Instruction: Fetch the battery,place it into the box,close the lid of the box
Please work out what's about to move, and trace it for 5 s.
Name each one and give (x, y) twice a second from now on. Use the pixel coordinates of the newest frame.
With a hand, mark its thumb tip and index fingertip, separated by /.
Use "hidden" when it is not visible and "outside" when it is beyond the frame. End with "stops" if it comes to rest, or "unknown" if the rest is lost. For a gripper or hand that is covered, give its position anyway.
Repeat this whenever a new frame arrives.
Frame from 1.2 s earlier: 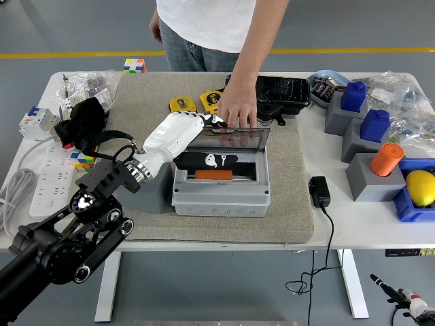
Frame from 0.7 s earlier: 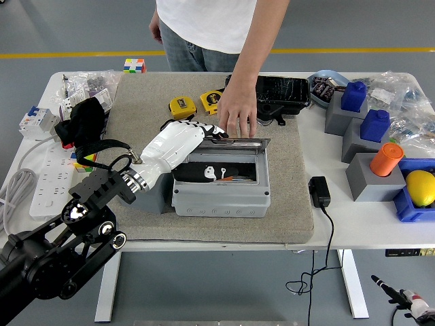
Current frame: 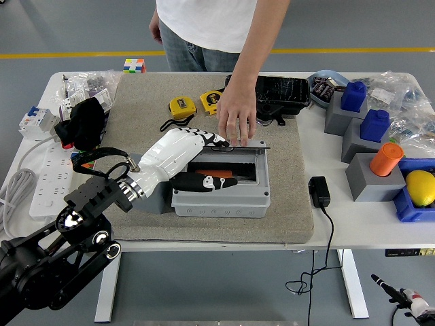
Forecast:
transparent box lid: (223, 149) (223, 150) (222, 157) (222, 165) stops
left robot hand: (237, 181)/(228, 145) (235, 184)/(227, 147) (235, 193)/(226, 157) (233, 189)/(224, 154) (223, 154)/(217, 124) (182, 94)/(190, 76) (126, 70)/(147, 59) (115, 77)/(132, 63) (132, 90)/(141, 75) (136, 91)/(146, 79) (140, 96)/(151, 87)
right robot hand: (372, 276)/(389, 301) (373, 275)/(390, 300) (372, 276)/(389, 301) (371, 276)/(388, 301) (370, 277)/(387, 302) (370, 280)/(386, 305) (378, 286)/(395, 312) (391, 299)/(407, 322) (388, 305)/(404, 325) (383, 307)/(400, 325) (385, 312)/(401, 325)
human hand on the left: (157, 38)/(162, 43) (157, 38)/(163, 44) (151, 31)/(156, 37) (95, 23)/(97, 25) (3, 29)/(1, 24) outside outside outside outside outside outside

